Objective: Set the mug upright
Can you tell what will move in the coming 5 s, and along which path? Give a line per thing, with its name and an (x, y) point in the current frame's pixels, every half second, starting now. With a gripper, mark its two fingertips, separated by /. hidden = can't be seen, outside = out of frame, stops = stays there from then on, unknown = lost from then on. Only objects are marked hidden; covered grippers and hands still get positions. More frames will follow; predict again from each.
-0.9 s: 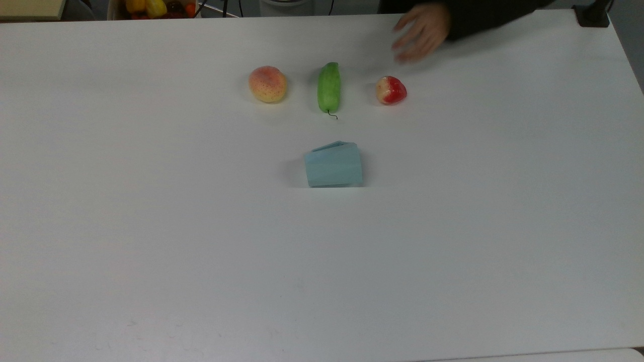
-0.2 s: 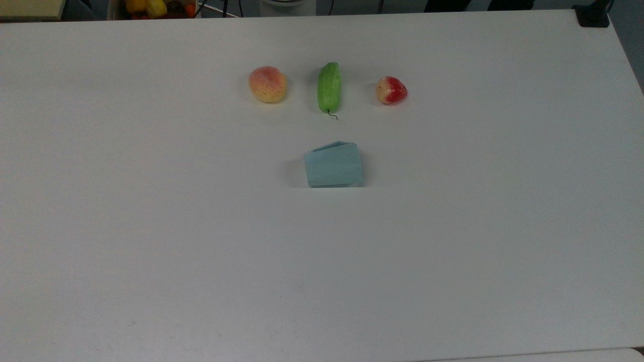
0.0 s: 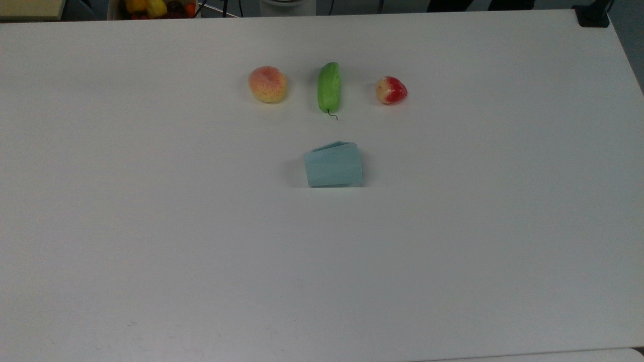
light blue hexagonal mug: (334, 165) (334, 165) (334, 165) (334, 165) (334, 165) (334, 165) (334, 165) (334, 165) (331, 168) (332, 164) (348, 149)
gripper: (227, 1)/outside (226, 1)/outside (228, 14)/(286, 10) (271, 31)/(330, 27) (324, 69)/(375, 77) (343, 115)/(384, 131) (336, 144)/(372, 162) (319, 150)/(349, 168) (315, 156)/(332, 166) (316, 155)/(322, 158) (328, 143)/(333, 144)

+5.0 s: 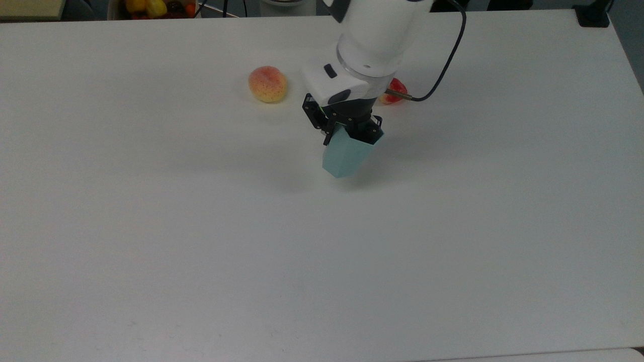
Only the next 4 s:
light blue hexagonal mug: (350, 149) (317, 151) (307, 170) (312, 174) stops
gripper: (328, 143)/(333, 144) (294, 154)/(299, 155) (286, 176)/(291, 176) (294, 178)/(307, 178) (282, 172)/(329, 171) (257, 106)/(313, 108) outside outside outside

